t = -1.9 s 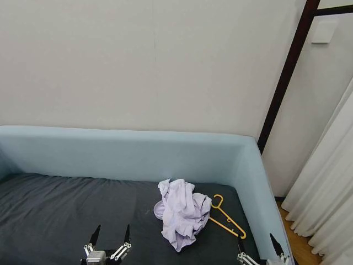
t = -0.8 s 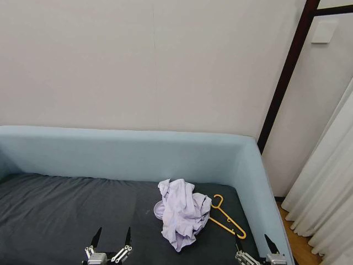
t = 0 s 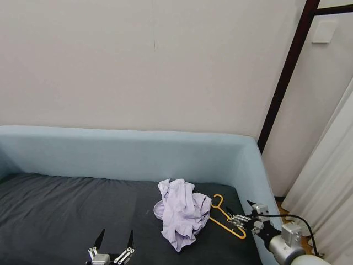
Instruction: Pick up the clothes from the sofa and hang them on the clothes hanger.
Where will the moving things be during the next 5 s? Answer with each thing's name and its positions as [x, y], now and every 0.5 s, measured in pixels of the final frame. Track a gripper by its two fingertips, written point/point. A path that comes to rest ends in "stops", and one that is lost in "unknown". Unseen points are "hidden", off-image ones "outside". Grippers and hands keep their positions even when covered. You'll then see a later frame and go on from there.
lavender shirt: [183, 213] [183, 213] [183, 213] [183, 213] [183, 213] [181, 211] [181, 203] [185, 188] [197, 175] [205, 178] [200, 201]
robot's left gripper: [104, 231]/[130, 231] [108, 239]/[133, 239] [100, 238]/[127, 237] [97, 242]/[124, 239] [96, 244]/[124, 240] [96, 244]/[123, 240] [96, 242]/[123, 238] [95, 240]/[122, 236] [91, 237]/[118, 233] [92, 239]/[119, 235] [92, 244]/[120, 240]
robot's right gripper: [247, 202]/[227, 206] [232, 191]/[214, 195] [197, 189]/[181, 196] [187, 205]/[174, 215] [182, 208]/[176, 212] [180, 206]/[180, 206] [175, 175]/[175, 175] [179, 139]/[179, 140] [200, 104]/[200, 104] [223, 91]/[222, 91] [187, 136]/[187, 136]

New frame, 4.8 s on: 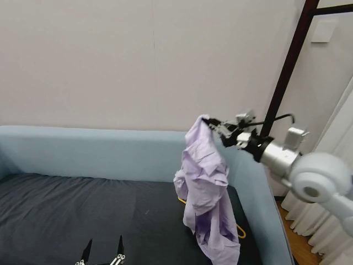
lavender shirt: [208, 193] [189, 213] [181, 223] [185, 224] [190, 226] stops
robot's left gripper: [92, 241]/[120, 237] [87, 250]/[115, 245] [87, 258]/[116, 251] [86, 261]/[115, 253] [87, 258]/[117, 252] outside/[110, 259] outside outside outside/[101, 263] outside/[103, 263] outside/[103, 260]
robot's right gripper: [210, 114]/[209, 114] [150, 162]/[149, 162] [161, 171]/[161, 171] [190, 168]/[188, 170] [203, 179]/[196, 187] [184, 201]/[171, 217] [166, 236]/[153, 255] [159, 240]/[148, 255] [164, 239]/[156, 250] [162, 244]/[159, 248] [157, 230]/[157, 230]

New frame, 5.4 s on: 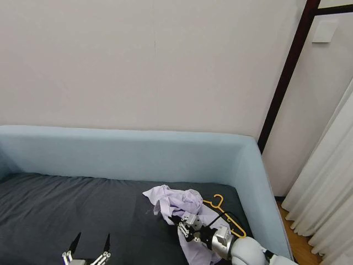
lavender shirt: [190, 222] [191, 222] [192, 222] [192, 222] [192, 222] [191, 215] [188, 209] [189, 212] [186, 207] [186, 203] [189, 205]
robot's left gripper: [82, 232]/[108, 234] [123, 207]/[139, 220] [154, 204]/[166, 218] [162, 207]/[168, 215] [165, 206]/[165, 206] [166, 185]/[166, 185] [168, 160]/[168, 160] [169, 157]/[170, 157] [171, 151]/[171, 151] [172, 148]/[172, 148] [177, 151]/[178, 151]
robot's right gripper: [171, 217]/[171, 217] [181, 216]/[181, 216] [186, 213]/[186, 213] [184, 215]/[184, 215] [187, 215]/[187, 215] [196, 200]/[196, 200] [213, 191]/[207, 196] [223, 185]/[205, 198] [214, 199]/[197, 215] [191, 209]/[172, 224] [180, 229]/[167, 238]

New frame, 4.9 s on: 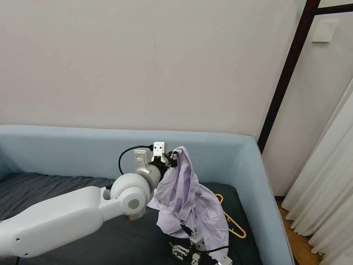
lavender shirt: [189, 205] [190, 204] [189, 204] [188, 203] [188, 202] [185, 188] [182, 174] [177, 162] [164, 159] [157, 170] [166, 193]
robot's left gripper: [176, 152]/[176, 152] [179, 149]/[179, 149] [178, 150]/[178, 150] [173, 150]/[173, 150] [175, 152]/[175, 152] [161, 144]/[162, 144] [145, 136]/[146, 136] [143, 93]/[143, 93] [114, 104]/[114, 104] [108, 118]/[108, 118] [133, 145]/[133, 145]
robot's right gripper: [181, 226]/[169, 235] [183, 225]/[171, 230] [190, 217]/[179, 219] [192, 213]/[185, 214] [187, 213]/[187, 213] [193, 202]/[193, 202] [206, 157]/[206, 157] [209, 104]/[209, 104] [195, 102]/[195, 102] [204, 111]/[203, 111] [210, 138]/[210, 138]

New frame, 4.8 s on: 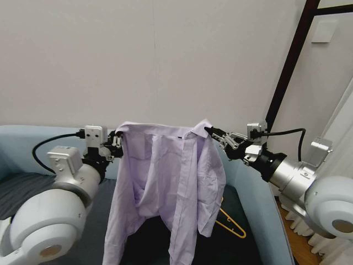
lavender shirt: [165, 187] [167, 201] [170, 216] [173, 218] [174, 218] [174, 220] [174, 222] stops
orange clothes hanger: [214, 214] [214, 214] [214, 214] [214, 214] [214, 214] [214, 214] [214, 214] [214, 214] [215, 214] [217, 203] [222, 175]
robot's left gripper: [122, 132]/[122, 132] [146, 163]/[146, 162] [143, 175]/[143, 175] [146, 180]/[146, 180] [148, 180]/[148, 180] [144, 181]/[144, 181] [148, 181]/[148, 181] [147, 181]/[148, 181] [148, 181]/[148, 181] [147, 182]/[147, 182] [143, 184]/[143, 184]
robot's right gripper: [208, 129]/[208, 129] [210, 157]/[210, 157] [199, 175]/[199, 175] [206, 184]/[204, 184] [232, 198]/[221, 201] [234, 210]/[221, 217] [233, 211]/[223, 213] [231, 213]/[223, 215] [228, 217]/[228, 217] [231, 208]/[230, 209] [237, 182]/[236, 182]

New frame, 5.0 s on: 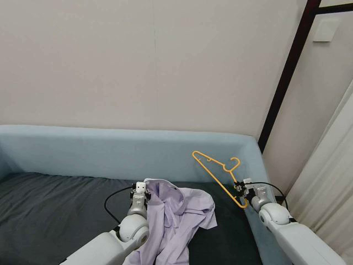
lavender shirt: [172, 222] [168, 222] [167, 222] [167, 221] [168, 220] [169, 218] [170, 216] [170, 214] [168, 212] [165, 212] [163, 211]
orange clothes hanger: [222, 175] [212, 182] [202, 193] [195, 195] [191, 190] [189, 188] [188, 183] [188, 177] [184, 174] [177, 172] [179, 172]
robot's left gripper: [143, 184]/[143, 184] [143, 179]/[144, 179] [140, 178]/[141, 178] [146, 177]/[146, 177] [155, 172]/[155, 172] [168, 170]/[168, 170] [178, 170]/[178, 170] [175, 181]/[177, 181] [155, 184]/[168, 192] [132, 154]/[147, 172] [156, 149]/[162, 165]
robot's right gripper: [237, 182]/[236, 182] [237, 186]/[237, 187] [225, 200]/[224, 200] [221, 200]/[221, 201] [212, 194]/[212, 194] [211, 191]/[211, 192] [207, 186]/[206, 187] [206, 179]/[206, 179] [208, 174]/[208, 174] [202, 174]/[201, 174] [200, 172]/[199, 173]

